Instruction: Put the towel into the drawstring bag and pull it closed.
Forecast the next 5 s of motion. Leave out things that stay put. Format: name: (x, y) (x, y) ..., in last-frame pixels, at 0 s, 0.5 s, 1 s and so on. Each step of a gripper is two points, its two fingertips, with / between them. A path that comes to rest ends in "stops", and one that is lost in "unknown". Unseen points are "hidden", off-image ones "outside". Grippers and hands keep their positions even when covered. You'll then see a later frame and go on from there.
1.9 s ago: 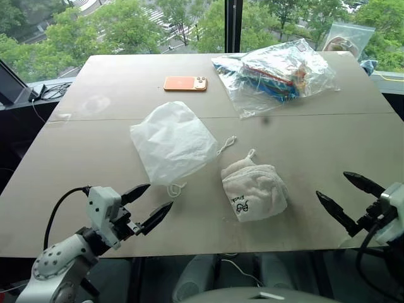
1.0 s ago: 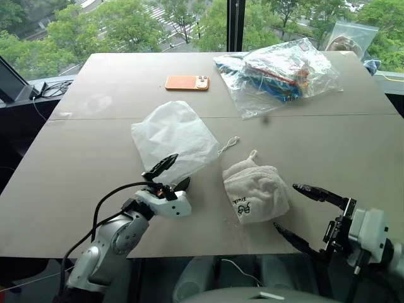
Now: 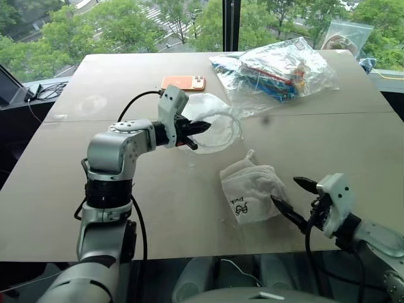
white translucent drawstring bag: (209, 123) (207, 127) (205, 131) (210, 130) (212, 129) (197, 131) (190, 126) (177, 126) (172, 122) (163, 116) (165, 113)
folded beige towel: (253, 190) (246, 189) (233, 185) (227, 179) (223, 172) (230, 162) (209, 160) (197, 155) (188, 159) (186, 159) (187, 148)
left gripper: (211, 124)/(208, 126) (211, 130)/(208, 132) (211, 136)/(208, 137) (213, 137)/(211, 139) (214, 139)/(212, 140) (211, 148)/(208, 150) (206, 145)/(203, 146) (176, 128)/(174, 130) (184, 134)/(181, 136) (183, 143)/(181, 145) (197, 152)/(195, 153)
right gripper: (271, 196)/(294, 178) (251, 191)/(270, 175) (234, 186)/(250, 173) (228, 181)/(240, 172) (226, 174)/(234, 170) (235, 162)/(241, 160) (211, 160)/(215, 157) (204, 160)/(208, 157) (189, 163)/(192, 159) (185, 160)/(188, 158) (194, 151)/(197, 149)

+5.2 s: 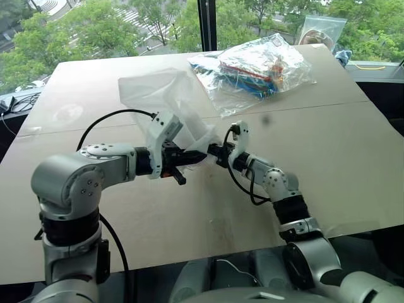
white translucent drawstring bag: (169, 112) (170, 99) (175, 79) (186, 90) (190, 110) (190, 121) (191, 119) (188, 118) (169, 122) (167, 140) (162, 140)
folded beige towel: (188, 141) (193, 128) (200, 108) (206, 119) (205, 139) (207, 147) (206, 140) (207, 134) (201, 130) (186, 136) (177, 144)
left gripper: (207, 155)/(205, 157) (209, 147)/(208, 149) (208, 137)/(207, 138) (218, 140)/(216, 140) (210, 139)/(208, 140) (202, 136)/(200, 137) (195, 136)/(193, 137) (191, 137)/(190, 138) (199, 151)/(197, 152) (210, 151)/(208, 151) (209, 140)/(207, 141)
right gripper: (199, 146)/(202, 145) (202, 137)/(205, 134) (210, 121)/(213, 118) (210, 131)/(216, 126) (203, 155)/(215, 147) (202, 165)/(216, 155) (206, 148)/(213, 143) (211, 135)/(213, 133) (211, 133)/(214, 131) (197, 145)/(200, 141) (190, 159)/(197, 151)

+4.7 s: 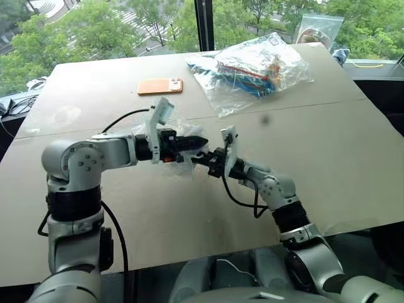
white translucent drawstring bag: (168, 145) (158, 136) (152, 146) (157, 146) (159, 132) (155, 123) (152, 121) (174, 122) (197, 125) (195, 127) (193, 128)
folded beige towel: (179, 147) (176, 142) (165, 151) (165, 150) (165, 137) (162, 130) (160, 129) (179, 133) (199, 137) (197, 139) (196, 143)
left gripper: (208, 140)/(206, 141) (209, 140)/(207, 141) (201, 148)/(200, 150) (193, 158)/(192, 160) (184, 151)/(183, 153) (177, 138)/(175, 140) (174, 131)/(172, 132) (190, 127)/(188, 128) (208, 129)/(206, 130) (202, 135)/(201, 137) (181, 146)/(184, 150)
right gripper: (191, 159)/(198, 151) (189, 158)/(196, 151) (181, 165)/(187, 156) (178, 165)/(187, 154) (191, 165)/(204, 147) (197, 152)/(212, 136) (201, 139)/(209, 133) (224, 150)/(229, 146) (236, 156)/(246, 148) (222, 149)/(231, 142) (223, 146)/(229, 141)

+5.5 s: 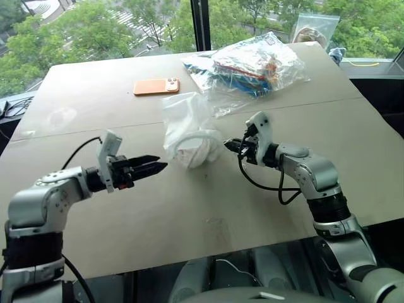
white translucent drawstring bag: (191, 129) (194, 129) (194, 129) (209, 117) (227, 109) (244, 101) (259, 95) (252, 112) (246, 128) (242, 138) (243, 137)
folded beige towel: (194, 146) (197, 146) (197, 146) (226, 110) (235, 112) (244, 114) (251, 113) (248, 124) (245, 135) (243, 142) (245, 141)
left gripper: (160, 157)/(168, 164) (171, 162)/(182, 168) (179, 157)/(181, 159) (143, 92)/(144, 94) (172, 88)/(178, 89) (201, 84)/(212, 85) (216, 87)/(228, 88) (221, 118)/(229, 119) (226, 148)/(230, 150) (228, 166)/(230, 167) (227, 163)/(230, 167)
right gripper: (223, 143)/(227, 140) (221, 145)/(224, 141) (222, 144)/(225, 141) (237, 91)/(240, 89) (237, 107)/(239, 105) (236, 122)/(239, 121) (242, 117)/(245, 116) (244, 113)/(246, 112) (246, 109)/(248, 107) (248, 106)/(250, 105) (252, 105)/(253, 104)

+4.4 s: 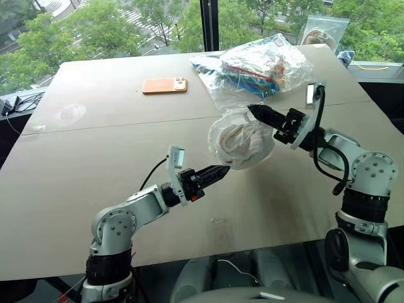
white translucent drawstring bag: (242, 138) (243, 137) (244, 137) (245, 136) (246, 136) (243, 129) (238, 118) (233, 125) (226, 140) stops
folded beige towel: (243, 142) (244, 141) (246, 140) (246, 139) (246, 139) (243, 131) (236, 121) (224, 130) (207, 147) stops
left gripper: (228, 166)/(230, 167) (227, 164)/(230, 167) (226, 161)/(230, 166) (220, 157)/(223, 161) (209, 150)/(211, 152) (193, 127)/(195, 128) (178, 96)/(180, 97) (177, 93)/(178, 94) (182, 99)/(184, 101) (190, 104)/(192, 105) (187, 105)/(189, 106)
right gripper: (247, 106)/(249, 105) (251, 105)/(253, 104) (254, 104)/(256, 103) (258, 107)/(260, 105) (264, 110)/(266, 109) (269, 110)/(271, 109) (272, 114)/(274, 112) (265, 140)/(271, 134) (244, 173)/(256, 159) (217, 170)/(231, 163) (223, 167)/(229, 163)

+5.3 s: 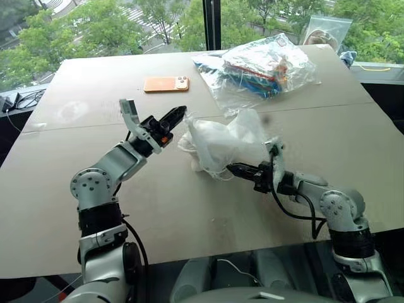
white translucent drawstring bag: (225, 141) (229, 125) (224, 49) (241, 57) (233, 47) (278, 68) (324, 89) (364, 90) (287, 136) (281, 163) (283, 163)
folded beige towel: (206, 145) (213, 133) (223, 37) (237, 44) (232, 35) (280, 60) (329, 84) (363, 90) (278, 132) (272, 165) (275, 165)
left gripper: (185, 106)/(187, 107) (178, 91)/(180, 92) (138, 1)/(140, 2) (174, 0)/(176, 0) (167, 3)/(170, 5) (142, 20)/(145, 22) (116, 37)/(119, 39) (141, 57)/(144, 59) (181, 87)/(183, 88) (197, 125)/(200, 128) (215, 151)/(222, 158)
right gripper: (226, 167)/(228, 165) (251, 121)/(253, 119) (336, 1)/(339, 0) (335, 0)/(338, 0) (347, 0)/(350, 0) outside outside (363, 23)/(367, 20) (312, 10)/(315, 10) (296, 49)/(299, 46) (312, 38)/(315, 35)

